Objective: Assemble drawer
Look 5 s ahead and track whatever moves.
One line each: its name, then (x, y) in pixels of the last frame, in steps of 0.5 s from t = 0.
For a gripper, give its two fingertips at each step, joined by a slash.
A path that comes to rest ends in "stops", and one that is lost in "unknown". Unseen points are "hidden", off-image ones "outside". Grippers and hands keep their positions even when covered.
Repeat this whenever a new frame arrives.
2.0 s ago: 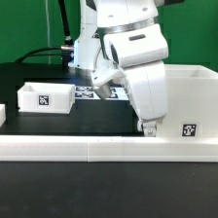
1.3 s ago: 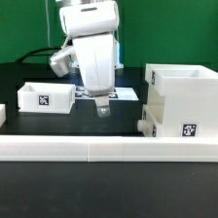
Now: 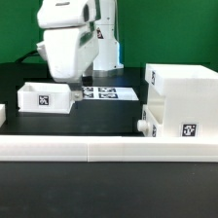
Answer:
white drawer tray with knob: (47, 97) (47, 97) (47, 97) (47, 97) (47, 97) (47, 97) (47, 97) (47, 97) (54, 97) (64, 96) (84, 93)
gripper: (84, 100)/(88, 89) (59, 89)/(77, 78) (56, 89)/(82, 80) (49, 84)/(81, 80) (53, 85)/(86, 83) (56, 87)/(87, 85) (56, 98)/(86, 97) (58, 102)/(88, 100) (68, 101)/(78, 101) (84, 98)/(86, 98) (107, 91)/(109, 91)

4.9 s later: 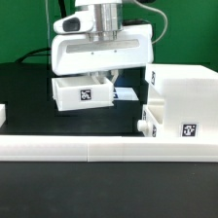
white drawer tray with knob: (83, 93) (86, 95) (91, 96) (98, 95) (104, 95) (115, 98) (115, 100) (124, 99) (125, 99) (126, 100) (131, 101)
gripper: (104, 92)/(106, 92) (106, 92)/(108, 92) (111, 91)/(113, 91) (107, 91)/(109, 90) (103, 90)/(104, 90) (104, 93)/(105, 92) (105, 95)/(105, 94) (112, 95)/(112, 94) (114, 95)/(114, 94) (115, 96)/(115, 95) (118, 97)/(118, 97)

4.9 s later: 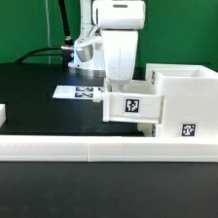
white drawer tray with knob: (130, 101) (135, 102) (137, 103) (138, 103) (138, 103) (138, 103) (138, 103) (138, 103) (138, 103) (143, 103) (151, 103)
gripper: (116, 97)/(116, 96) (121, 98)/(121, 97) (122, 99)/(122, 98) (123, 99)/(122, 98) (125, 100)/(122, 92) (121, 74)/(117, 67) (98, 73)/(97, 65) (82, 91)/(81, 80) (96, 113)/(92, 99) (97, 115)/(93, 101) (109, 115)/(102, 101)

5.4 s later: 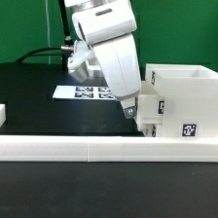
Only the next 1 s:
white drawer tray with knob: (158, 103) (165, 102) (174, 102)
gripper: (129, 114)/(122, 101) (134, 116)/(126, 104) (150, 116)/(141, 104)

